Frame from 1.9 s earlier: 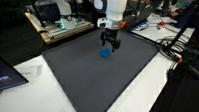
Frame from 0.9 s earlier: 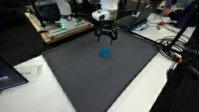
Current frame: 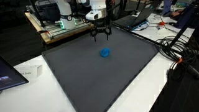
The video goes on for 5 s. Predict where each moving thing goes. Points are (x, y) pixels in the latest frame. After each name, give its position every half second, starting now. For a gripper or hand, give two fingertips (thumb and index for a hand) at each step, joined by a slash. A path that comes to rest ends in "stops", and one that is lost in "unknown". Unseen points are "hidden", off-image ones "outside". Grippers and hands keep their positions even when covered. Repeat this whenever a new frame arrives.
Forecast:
white VR controller: hidden hidden hidden hidden hidden hidden hidden hidden hidden (116, 5) (112, 7)
human hand on the left: outside outside outside outside outside outside outside outside outside (114, 3)/(113, 8) (110, 5)/(110, 11)
gripper: (96, 41)/(107, 40) (99, 39)/(110, 39) (102, 36)/(113, 37) (105, 31)/(116, 33) (105, 32)/(115, 34) (111, 28)/(122, 30) (116, 30)/(126, 34) (120, 34)/(128, 38) (119, 39)/(127, 41) (115, 43)/(123, 43) (113, 46)/(123, 45)

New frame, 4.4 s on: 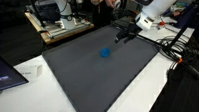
white VR controller: (117, 4) (113, 6) (109, 8) hidden hidden hidden hidden hidden hidden hidden hidden
human hand on the left: (115, 3)/(114, 8) (111, 5)/(111, 11) (106, 6)/(107, 13) outside outside outside outside outside outside (110, 2)/(112, 5) (110, 2)/(112, 5)
gripper: (116, 42)/(124, 43) (113, 46)/(123, 45) (112, 50)/(123, 48) (108, 54)/(120, 50) (108, 54)/(119, 50) (102, 55)/(114, 51) (97, 58)/(108, 53) (94, 60)/(105, 53) (92, 63)/(101, 53) (90, 59)/(97, 49) (92, 50)/(97, 39)

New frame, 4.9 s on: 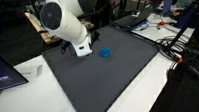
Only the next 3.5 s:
gripper: (91, 53)/(98, 42) (92, 44)/(98, 33) (94, 41)/(101, 31) (94, 40)/(101, 31) (96, 41)/(105, 34) (95, 42)/(105, 37) (95, 41)/(106, 37) (96, 40)/(106, 38)

